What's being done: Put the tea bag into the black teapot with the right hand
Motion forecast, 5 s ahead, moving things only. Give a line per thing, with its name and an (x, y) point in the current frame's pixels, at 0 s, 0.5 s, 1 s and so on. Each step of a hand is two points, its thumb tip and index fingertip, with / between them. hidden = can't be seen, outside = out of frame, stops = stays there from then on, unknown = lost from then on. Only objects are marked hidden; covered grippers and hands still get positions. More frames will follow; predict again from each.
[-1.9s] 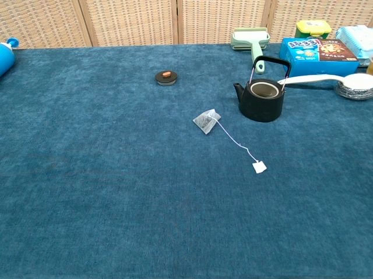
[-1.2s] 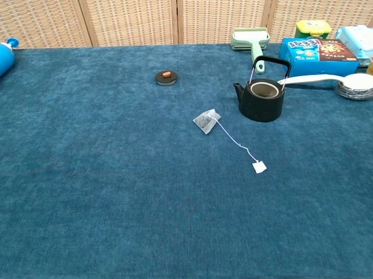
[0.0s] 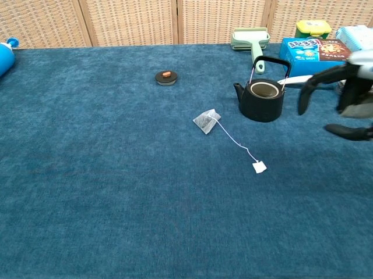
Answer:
right robot hand: (325, 127)/(301, 113) (281, 143)/(263, 133) (269, 162)/(253, 149) (261, 167)/(249, 155) (259, 167)/(250, 158) (262, 170)/(255, 161) (264, 170)/(257, 162) (264, 170)/(256, 162) (262, 170)/(254, 162) (258, 169)/(253, 161) (259, 166)/(254, 161)

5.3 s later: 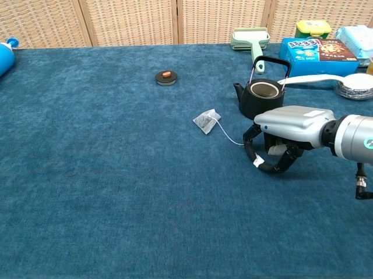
tea bag: (207, 121) (207, 121) (220, 126) (235, 119) (238, 92) (241, 76) (249, 78) (258, 82) (265, 80) (268, 81) (265, 89)
right robot hand: (259, 165)/(255, 161) (260, 154)/(256, 151) (263, 108)/(259, 103) (268, 52)/(263, 48) (269, 7)/(264, 5) outside outside (283, 1)/(278, 0) (293, 0)/(288, 0) (298, 5)/(293, 3) (293, 24)/(289, 20)

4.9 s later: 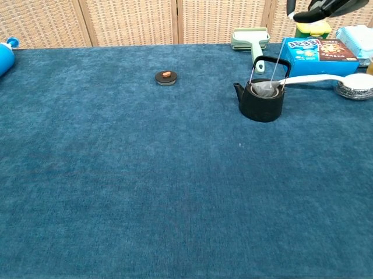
right robot hand: (294, 17)/(290, 14) (290, 49)/(284, 46) (297, 119)/(291, 115) (302, 126)/(269, 107) (296, 107)/(262, 91) (294, 101)/(262, 90) (289, 104)/(261, 94) (285, 95)/(258, 85) (296, 78)/(265, 62) (335, 51)/(309, 28) (372, 28)/(358, 7)

